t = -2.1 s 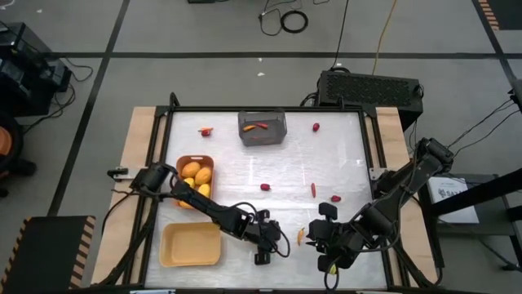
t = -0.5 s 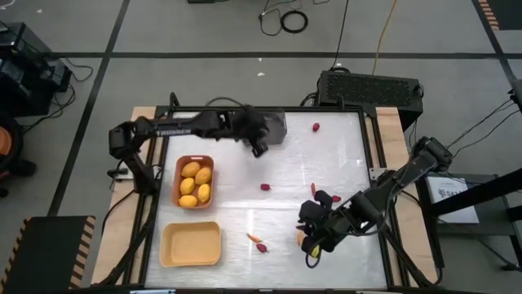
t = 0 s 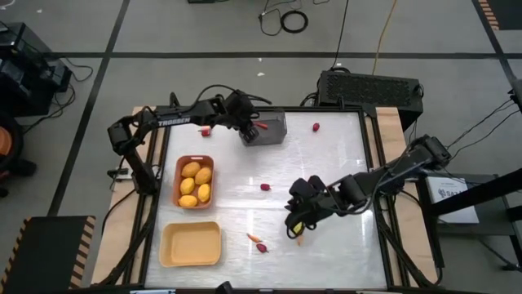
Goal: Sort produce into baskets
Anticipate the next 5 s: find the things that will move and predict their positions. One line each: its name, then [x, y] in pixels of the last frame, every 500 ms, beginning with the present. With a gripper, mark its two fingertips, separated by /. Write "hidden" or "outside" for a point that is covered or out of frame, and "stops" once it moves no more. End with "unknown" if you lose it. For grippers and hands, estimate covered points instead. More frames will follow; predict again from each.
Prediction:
red-orange toy carrot: hidden hidden [313, 190] [313, 190] [313, 190] [313, 190] [316, 191] [299, 189] [297, 189] [297, 189] hidden
robot's left gripper: [253, 124]/[253, 125] [252, 120]/[254, 123] [249, 117]/[253, 124] [233, 117]/[238, 123] [215, 126]/[220, 131] [215, 132]/[219, 137] [215, 139]/[220, 145] [216, 148]/[218, 153] [215, 151]/[217, 156] stops
robot's right gripper: [286, 207]/[288, 203] [281, 192]/[284, 190] [301, 185]/[306, 183] [306, 184]/[317, 179] [307, 186]/[317, 182] [308, 184]/[316, 182] [311, 183]/[312, 183] [290, 168]/[290, 168] [294, 161]/[295, 160] [291, 178]/[300, 177] [293, 184]/[302, 183]

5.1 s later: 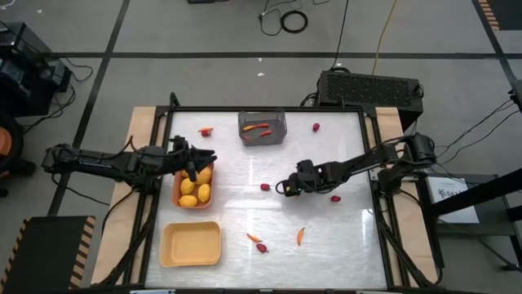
robot's left gripper: [215, 152]/[217, 157] [216, 153]/[217, 158] [215, 156]/[217, 161] [212, 155]/[215, 159] [210, 155]/[214, 159] [200, 136]/[206, 140] [206, 125]/[211, 130] [208, 124]/[212, 130] [208, 127]/[211, 134] [211, 130]/[211, 130] [230, 119]/[230, 119]
robot's right gripper: [292, 186]/[302, 184] [296, 186]/[298, 186] [283, 163]/[283, 163] [268, 123]/[269, 123] [261, 122]/[266, 120] [264, 133]/[269, 130] [262, 163]/[266, 158] [266, 168]/[270, 163] [266, 168]/[271, 163] [266, 169]/[271, 164] [276, 171]/[280, 166]

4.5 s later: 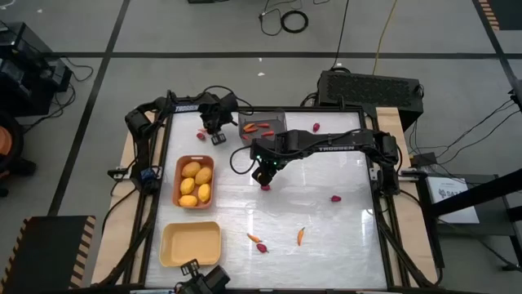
red-orange toy carrot: [206, 130] hidden hidden hidden hidden [247, 136] stops
robot's left gripper: [211, 130]/[211, 130] [230, 119]/[230, 119] [263, 121]/[263, 121] [260, 118]/[261, 119] [260, 119]/[265, 124] [249, 164]/[253, 173] [227, 207]/[229, 218] [221, 212]/[223, 223] [221, 214]/[223, 225] [221, 214]/[223, 225] [218, 218]/[220, 228]
robot's right gripper: [266, 169]/[271, 164] [276, 171]/[280, 166] [285, 181]/[290, 176] [290, 190]/[294, 184] [296, 201]/[299, 194] [269, 226]/[272, 219] [246, 244]/[250, 232] [246, 244]/[252, 231] [250, 239]/[254, 232] [247, 237]/[247, 236] [246, 204]/[247, 203]

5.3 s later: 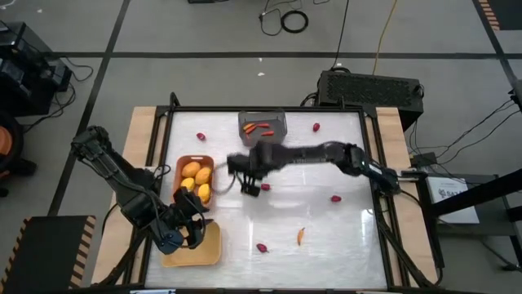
robot's left gripper: [210, 211]/[213, 220] [223, 191]/[228, 198] [241, 171]/[247, 178] [245, 174]/[250, 180] [248, 180]/[250, 190] [241, 193]/[237, 203] [243, 196]/[238, 206] [246, 188]/[241, 198] [246, 186]/[242, 196] [245, 186]/[241, 196] [239, 183]/[237, 192]
robot's right gripper: [254, 172]/[254, 171] [265, 129]/[265, 128] [267, 117]/[267, 116] [269, 120]/[271, 115] [284, 135]/[288, 129] [300, 180]/[309, 174] [294, 225]/[304, 224] [293, 241]/[302, 241] [297, 238]/[300, 237] [292, 191]/[292, 191] [271, 129]/[271, 129]

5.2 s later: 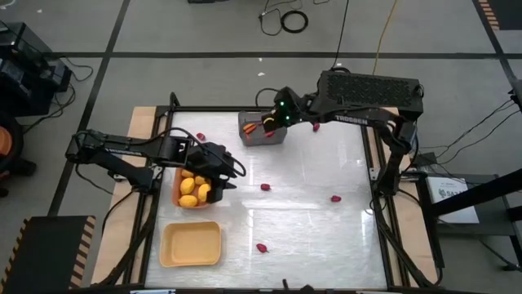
dark red toy radish: [265, 187] [265, 187] [265, 187] [265, 187] [265, 187] [265, 187] [251, 199] hidden hidden hidden [181, 247]
robot's left gripper: [236, 178]/[236, 187] [239, 163]/[241, 172] [253, 168]/[254, 177] [266, 180]/[264, 189] [268, 183]/[266, 192] [267, 185]/[267, 191] [257, 194]/[257, 197] [215, 245]/[216, 249] [198, 252]/[200, 256] [187, 247]/[191, 258] [194, 161]/[203, 168]
robot's right gripper: [272, 121]/[273, 121] [270, 123]/[274, 121] [290, 143]/[293, 140] [313, 160]/[318, 157] [322, 165]/[326, 161] [323, 165]/[327, 161] [317, 165]/[320, 160] [304, 161]/[306, 155] [299, 157]/[300, 151] [302, 160]/[303, 154] [302, 163]/[303, 157]

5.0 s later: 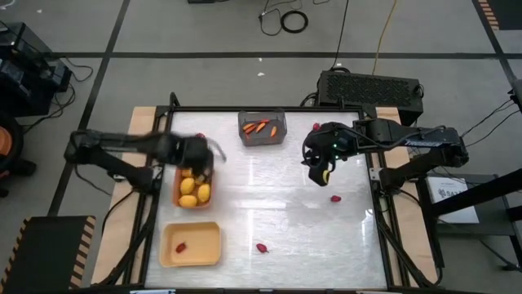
dark red toy radish: [201, 136] [201, 136] [201, 136] [201, 136] hidden hidden hidden hidden hidden [195, 255] [195, 255]
robot's left gripper: [194, 161]/[203, 168] [191, 131]/[201, 132] [194, 136]/[204, 136] [198, 136]/[207, 135] [199, 137]/[208, 136] [204, 135]/[208, 135] [203, 170]/[207, 172] [193, 235]/[195, 239] [194, 242]/[195, 251] [237, 234]/[233, 247] [273, 217]/[271, 229]
robot's right gripper: [302, 163]/[303, 157] [302, 166]/[304, 162] [302, 168]/[304, 163] [305, 169]/[307, 163] [305, 169]/[307, 164] [305, 169]/[307, 164] [303, 169]/[304, 163] [299, 167]/[300, 161] [295, 170]/[295, 163] [300, 181]/[301, 175] [329, 183]/[330, 177]

